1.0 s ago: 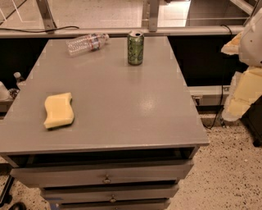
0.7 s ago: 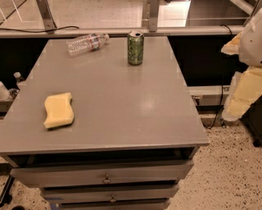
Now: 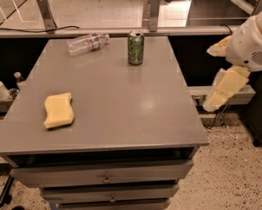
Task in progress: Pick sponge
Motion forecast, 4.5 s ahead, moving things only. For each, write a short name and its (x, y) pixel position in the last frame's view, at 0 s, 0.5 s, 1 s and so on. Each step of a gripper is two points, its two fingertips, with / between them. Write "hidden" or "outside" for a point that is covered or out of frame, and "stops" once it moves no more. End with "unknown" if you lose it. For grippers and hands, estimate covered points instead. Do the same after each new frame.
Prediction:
yellow sponge: (59, 111) (59, 111) (59, 111) (59, 111) (59, 111) (59, 111) (59, 111) (59, 111) (59, 111) (58, 105)
robot gripper: (208, 51)/(207, 108) (174, 57)/(171, 111) (142, 63)/(138, 119) (140, 64)/(135, 119) (125, 68)/(118, 121) (104, 73)/(95, 126) (89, 76)/(75, 126) (78, 80)/(60, 126) (71, 88)/(52, 128) (67, 90)/(54, 120)

